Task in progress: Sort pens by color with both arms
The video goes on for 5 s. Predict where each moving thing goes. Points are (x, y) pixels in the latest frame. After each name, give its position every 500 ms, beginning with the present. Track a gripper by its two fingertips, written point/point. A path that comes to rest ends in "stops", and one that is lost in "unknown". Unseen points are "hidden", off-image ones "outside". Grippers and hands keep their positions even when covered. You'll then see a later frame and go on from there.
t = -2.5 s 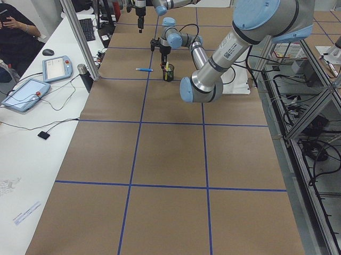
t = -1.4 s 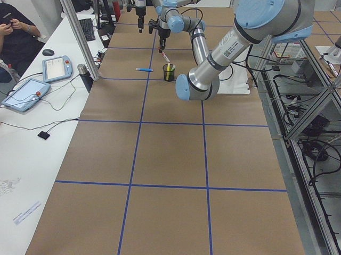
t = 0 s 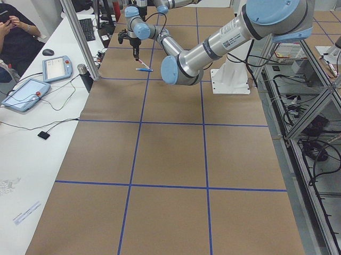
white marker with red cap: (143, 64) (144, 65) (145, 66) (146, 67) (144, 69) (143, 71) stops
robot's left gripper: (138, 61)/(138, 59) (139, 63)/(139, 62) (140, 65)/(140, 63) (141, 65)/(141, 63) (141, 64)/(141, 60) (142, 62)/(142, 58) (145, 67)/(146, 63) (146, 77)/(148, 72) (147, 83)/(149, 79) (148, 85)/(150, 80) (149, 88)/(151, 83)
robot's right gripper: (142, 33)/(144, 29) (142, 33)/(144, 29) (143, 33)/(144, 29) (143, 33)/(144, 29) (143, 33)/(144, 29) (143, 34)/(145, 31) (143, 36)/(145, 32) (141, 38)/(145, 34) (142, 39)/(148, 37) (148, 46)/(153, 43) (154, 53)/(155, 49)

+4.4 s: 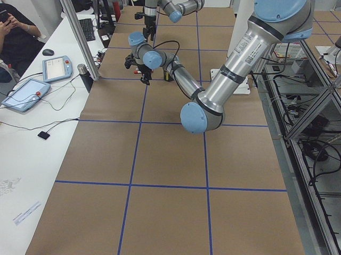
robot's left gripper: (148, 85)/(150, 80) (149, 87)/(151, 82) (151, 91)/(153, 86) (154, 93)/(155, 88) (156, 98)/(158, 93) (157, 101)/(159, 95) stops
robot's right gripper: (146, 44)/(152, 41) (153, 51)/(155, 47) (156, 57)/(153, 52) (156, 62)/(150, 57) (158, 67)/(151, 62) (163, 68)/(157, 63) (168, 70)/(162, 66) (168, 71)/(164, 68) (170, 72)/(165, 69) stops

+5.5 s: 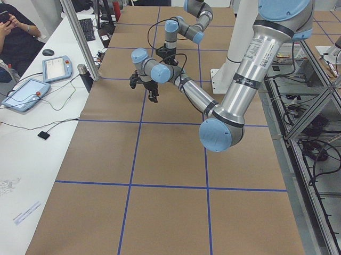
green highlighter: hidden hidden hidden hidden hidden hidden hidden hidden (169, 62) (165, 59) (160, 57)
robot's right gripper: (172, 73)/(167, 70) (171, 73)/(168, 71) (170, 73)/(167, 70) (169, 71)/(167, 70) (169, 71)/(167, 70) (168, 71)/(167, 70) (166, 69)/(164, 68) (166, 64)/(164, 63) (166, 60)/(164, 59) (161, 55)/(160, 54) (152, 53)/(152, 52)

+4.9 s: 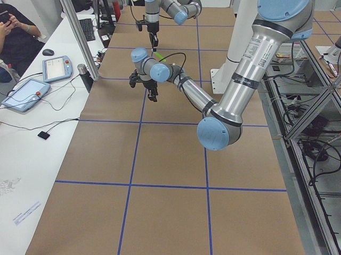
robot's left gripper: (156, 102)/(157, 95) (156, 101)/(157, 95) (156, 101)/(157, 95) (156, 101)/(157, 95) (156, 101)/(157, 95) (156, 101)/(157, 95) (156, 101)/(157, 95) (156, 101)/(157, 94) (155, 97)/(156, 90) (157, 87)/(157, 81) (161, 77)/(159, 72)
robot's right gripper: (154, 52)/(154, 51) (145, 57)/(145, 56) (140, 60)/(140, 59) (138, 63)/(138, 62) (137, 65)/(137, 64) (139, 66)/(139, 65) (140, 67)/(140, 66) (140, 68)/(140, 65) (139, 67)/(139, 62) (140, 59)/(139, 53) (144, 50)/(143, 45)

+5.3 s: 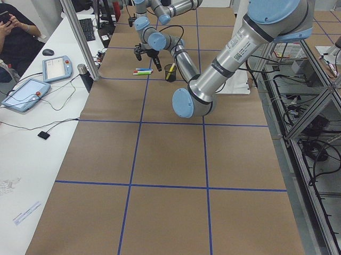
robot's left gripper: (160, 71)/(159, 66) (163, 65)/(161, 61) (169, 63)/(166, 59) (168, 64)/(165, 60) (169, 64)/(166, 61) (174, 65)/(170, 61) (174, 65)/(171, 62) (175, 65)/(172, 63) (177, 66)/(174, 63) stops
robot's right gripper: (145, 45)/(145, 39) (151, 38)/(150, 32) stops

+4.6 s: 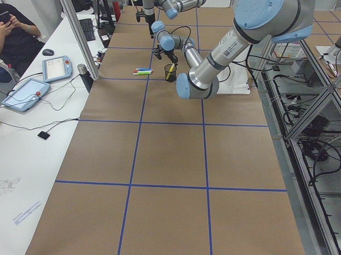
yellow highlighter: (170, 71) (170, 71) (170, 71) (171, 70) (172, 66) (172, 62) (162, 62) (151, 63) (141, 68) (137, 73) (139, 74)
robot's left gripper: (177, 66)/(174, 64) (176, 66)/(174, 64) (176, 66)/(175, 65) (176, 65)/(175, 64) (177, 61)/(176, 60) (180, 55)/(179, 54) (175, 52)/(174, 51) (161, 56)/(160, 55) (147, 67)/(147, 66) (143, 70)/(143, 69) (146, 71)/(146, 69)

